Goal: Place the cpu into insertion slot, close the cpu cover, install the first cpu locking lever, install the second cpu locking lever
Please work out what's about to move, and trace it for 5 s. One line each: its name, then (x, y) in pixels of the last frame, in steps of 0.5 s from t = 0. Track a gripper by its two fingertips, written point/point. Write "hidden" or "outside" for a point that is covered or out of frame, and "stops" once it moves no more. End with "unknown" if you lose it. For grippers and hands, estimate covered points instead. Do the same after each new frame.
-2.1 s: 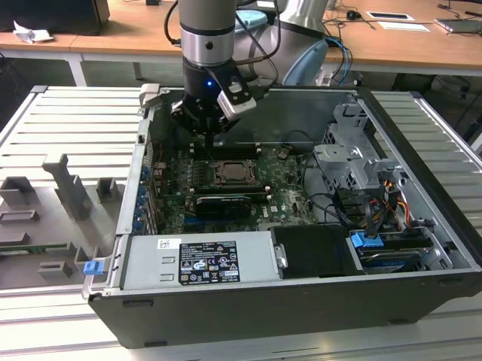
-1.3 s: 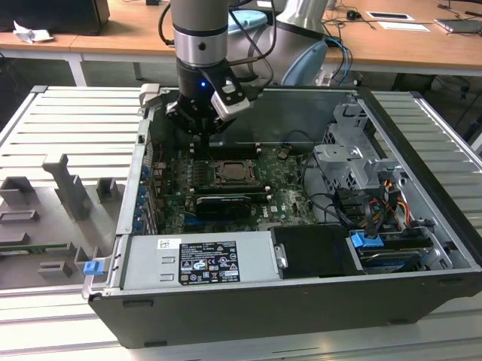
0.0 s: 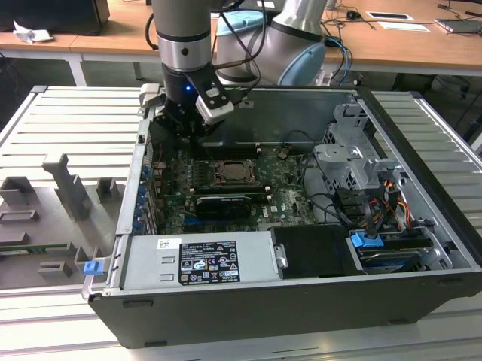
metal CPU locking lever: (209, 153) (209, 153) (209, 153) (209, 153) (209, 153) (209, 153) (214, 154) (219, 154) (223, 154) (228, 154) (230, 154)
gripper: (194, 152)/(193, 152) (194, 150)/(193, 150) (193, 149)/(193, 149) (193, 148)/(193, 148) (193, 146)/(192, 146) (195, 145)/(194, 145) (197, 145)/(197, 145) (198, 146)/(198, 146) (201, 146)/(201, 146) (214, 146)/(213, 146) (222, 146)/(221, 146)

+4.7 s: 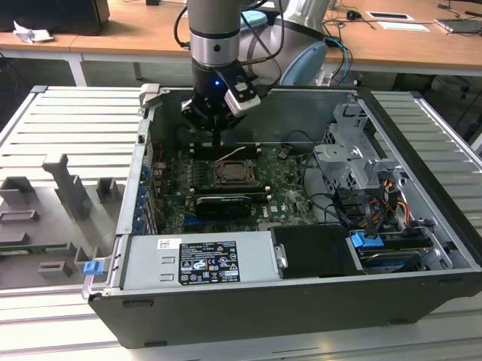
gripper: (217, 146)/(216, 146) (226, 146)/(226, 146) (230, 145)/(230, 145) (230, 147)/(230, 147) (230, 150)/(230, 150) (231, 151)/(230, 151) (231, 151)/(230, 151) (231, 152)/(231, 152) (232, 152)/(232, 152) (236, 153)/(236, 153) (237, 154)/(237, 154)

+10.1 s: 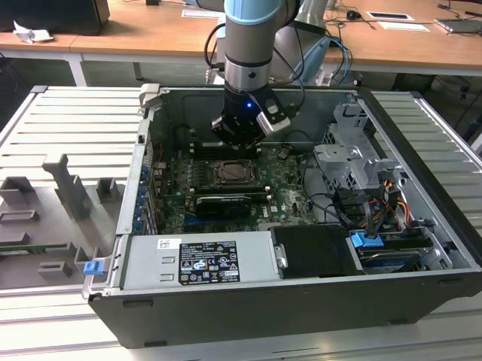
gripper: (240, 159)/(240, 159) (240, 159)/(240, 159) (240, 160)/(240, 160) (241, 162)/(240, 162) (241, 162)/(241, 162) (242, 158)/(241, 158) (242, 162)/(242, 162) (243, 162)/(242, 162) (243, 164)/(243, 164) (244, 169)/(244, 169) (244, 171)/(244, 171)

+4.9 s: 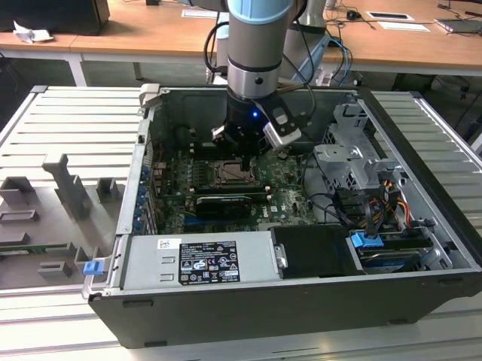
gripper: (244, 171)/(244, 171) (245, 174)/(244, 174) (245, 177)/(245, 177) (245, 179)/(245, 179) (244, 179)/(244, 179) (234, 179)/(234, 179) (227, 181)/(227, 181) (225, 183)/(225, 183) (224, 183)/(224, 183) (221, 184)/(220, 184) (218, 184)/(218, 184)

